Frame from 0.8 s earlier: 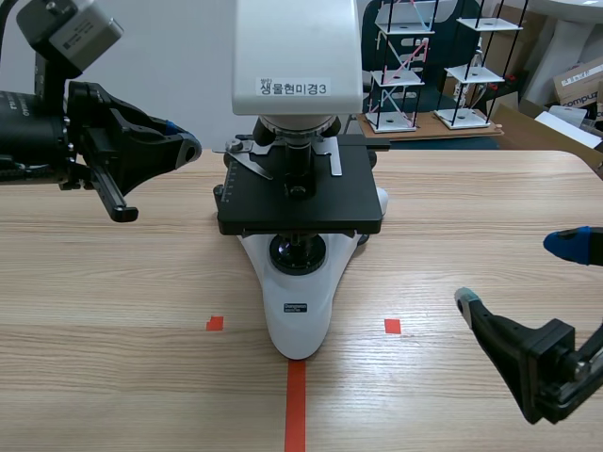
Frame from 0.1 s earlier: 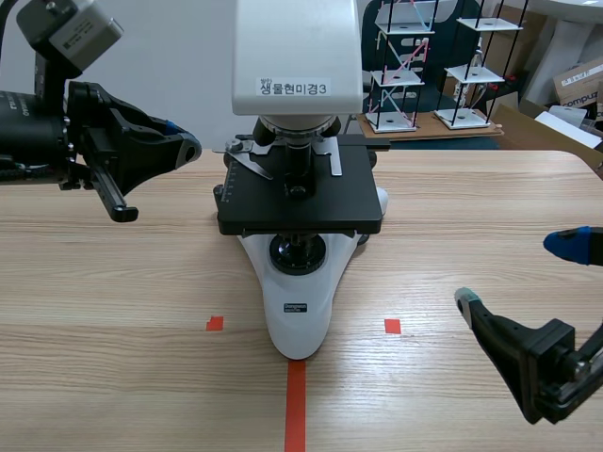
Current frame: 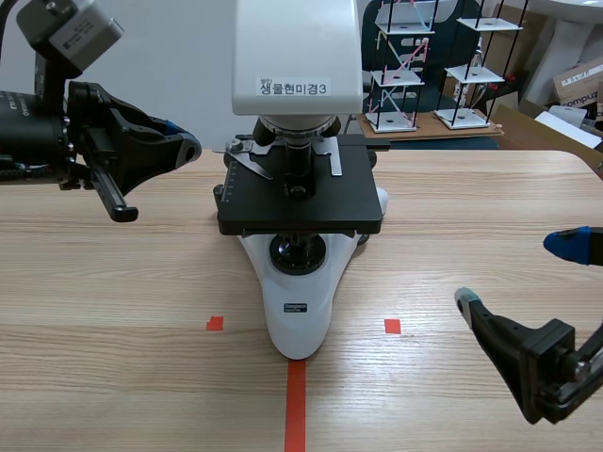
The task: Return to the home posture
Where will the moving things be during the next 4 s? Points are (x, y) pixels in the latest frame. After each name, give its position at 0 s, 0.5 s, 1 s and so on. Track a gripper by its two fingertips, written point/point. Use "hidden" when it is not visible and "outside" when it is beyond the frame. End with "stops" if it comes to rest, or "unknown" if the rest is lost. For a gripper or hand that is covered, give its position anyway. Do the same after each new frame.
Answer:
robot's left gripper: (191, 146)/(191, 146) (191, 146)/(191, 146) (99, 166)/(99, 166) (63, 271)/(87, 295) (13, 261)/(87, 323) stops

